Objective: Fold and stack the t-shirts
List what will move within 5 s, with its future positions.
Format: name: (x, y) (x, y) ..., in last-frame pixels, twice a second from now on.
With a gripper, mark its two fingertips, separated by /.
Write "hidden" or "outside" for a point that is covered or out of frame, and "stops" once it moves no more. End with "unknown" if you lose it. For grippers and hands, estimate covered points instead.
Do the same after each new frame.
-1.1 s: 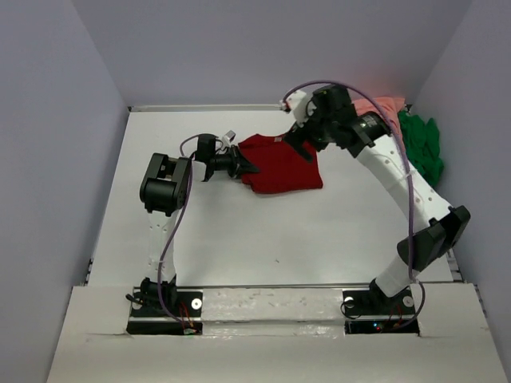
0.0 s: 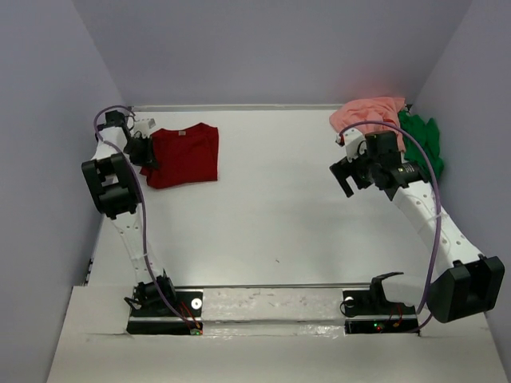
folded red t-shirt: (182, 156) (148, 157) (146, 157) stops
robot's left gripper: (157, 167)/(157, 167) (123, 154)/(123, 154) (113, 155)/(126, 158) (92, 140)/(116, 145) (78, 100)/(83, 101) (112, 139)/(112, 139) (111, 143)/(111, 143) (115, 144)/(115, 144) (119, 150)/(119, 150) (104, 107)/(112, 107) (131, 133)/(158, 137)
robot's right gripper: (343, 184)/(366, 167) (342, 184)/(365, 167) (342, 184)/(366, 168) (343, 184)/(367, 168) (345, 182)/(362, 170) (349, 182)/(354, 178) (349, 185)/(349, 185) (348, 187)/(348, 187) (348, 188)/(348, 188) (346, 189)/(359, 181) (359, 195)/(387, 186)

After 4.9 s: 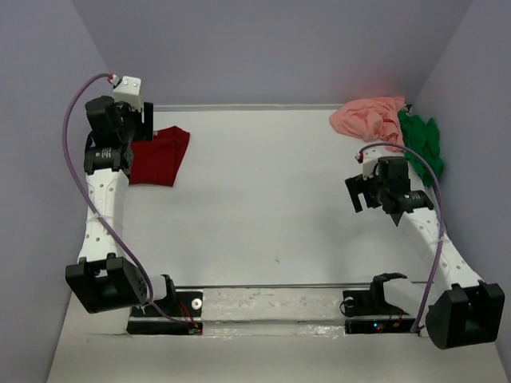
folded red t-shirt: (145, 156) (145, 156) (145, 156) (145, 156) (145, 156) (145, 156) (145, 156) (145, 156) (146, 156) (150, 154) (161, 153)
robot's left gripper: (123, 117)/(148, 121) (138, 151)/(166, 155) (152, 162)/(179, 168) (158, 165)/(185, 172) (159, 169)/(185, 176) (154, 165)/(181, 170) (157, 145)/(180, 147) (157, 156)/(179, 155) (165, 159)/(185, 158) (172, 156)/(190, 155) (184, 156)/(202, 156)
robot's right gripper: (355, 199)/(380, 189) (364, 190)/(393, 183) (366, 192)/(395, 185) (368, 190)/(396, 183) (360, 195)/(387, 188) (358, 198)/(383, 191) (357, 200)/(382, 193) (356, 203)/(380, 195) stops

